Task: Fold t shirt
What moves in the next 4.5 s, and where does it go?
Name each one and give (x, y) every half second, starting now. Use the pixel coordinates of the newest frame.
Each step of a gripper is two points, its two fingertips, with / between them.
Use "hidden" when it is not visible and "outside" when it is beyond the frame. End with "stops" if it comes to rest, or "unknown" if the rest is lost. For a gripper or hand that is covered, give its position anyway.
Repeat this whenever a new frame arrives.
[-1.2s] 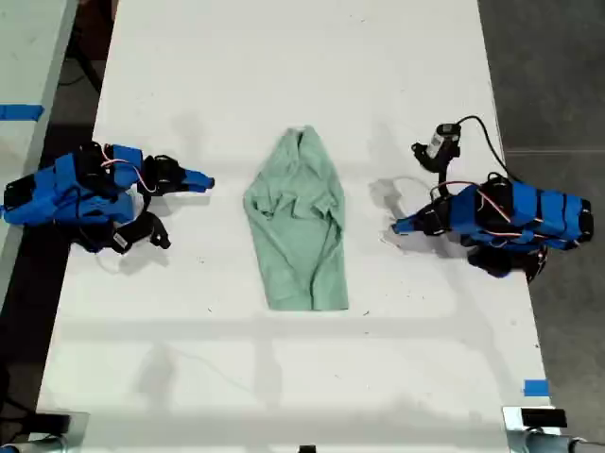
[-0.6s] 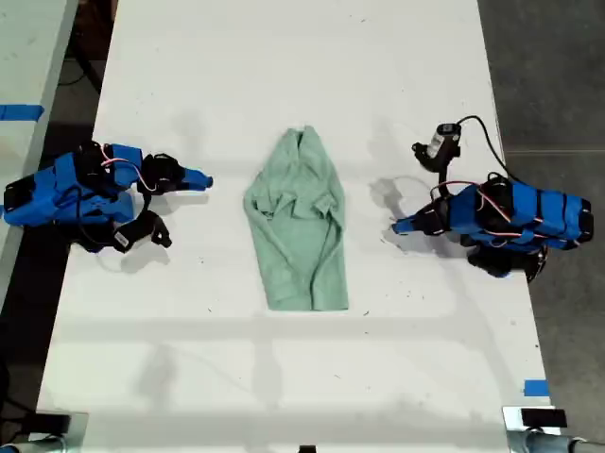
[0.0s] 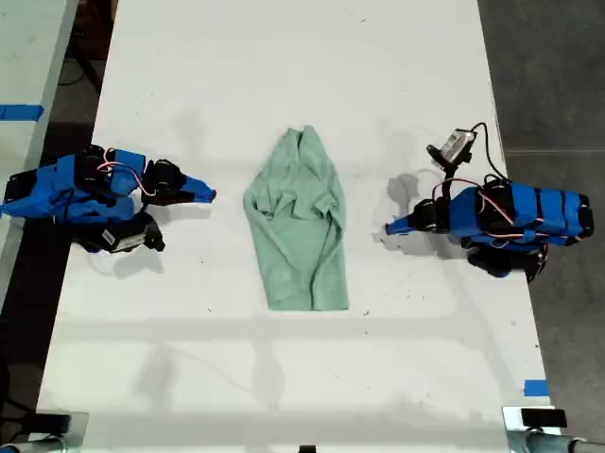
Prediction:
light green t-shirt: (299, 224) (299, 224) (298, 224) (298, 226) (297, 227) (293, 204) (293, 177) stops
robot's left gripper: (210, 197)/(210, 197) (251, 242)/(251, 242) (267, 286)/(281, 290) (274, 293)/(285, 296) (274, 293)/(275, 293) (273, 221)/(274, 221) (258, 132)/(269, 130) (248, 126)/(269, 123) (212, 126)/(219, 124) (211, 215)/(211, 215)
robot's right gripper: (397, 232)/(395, 231) (396, 244)/(393, 243) (356, 266)/(342, 268) (343, 278)/(329, 281) (340, 287)/(338, 287) (316, 214)/(314, 214) (328, 131)/(323, 130) (360, 114)/(336, 110) (402, 157)/(384, 154) (415, 239)/(413, 239)

